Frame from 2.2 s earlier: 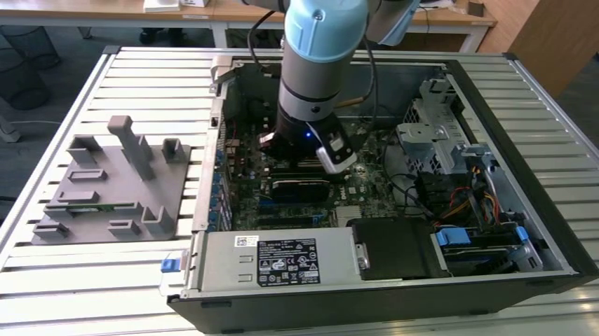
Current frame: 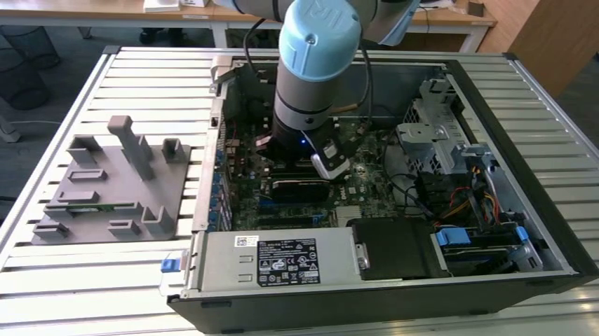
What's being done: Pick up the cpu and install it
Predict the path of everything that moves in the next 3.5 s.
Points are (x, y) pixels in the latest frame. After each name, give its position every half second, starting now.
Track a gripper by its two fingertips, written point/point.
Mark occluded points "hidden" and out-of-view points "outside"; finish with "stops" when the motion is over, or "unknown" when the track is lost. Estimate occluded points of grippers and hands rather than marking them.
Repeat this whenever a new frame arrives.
gripper: (288, 169)/(288, 169) (286, 169)/(286, 169) (285, 168)/(285, 168) (286, 165)/(285, 165) (286, 163)/(285, 163) (286, 160)/(286, 160) (286, 157)/(286, 157) (286, 153)/(286, 154)

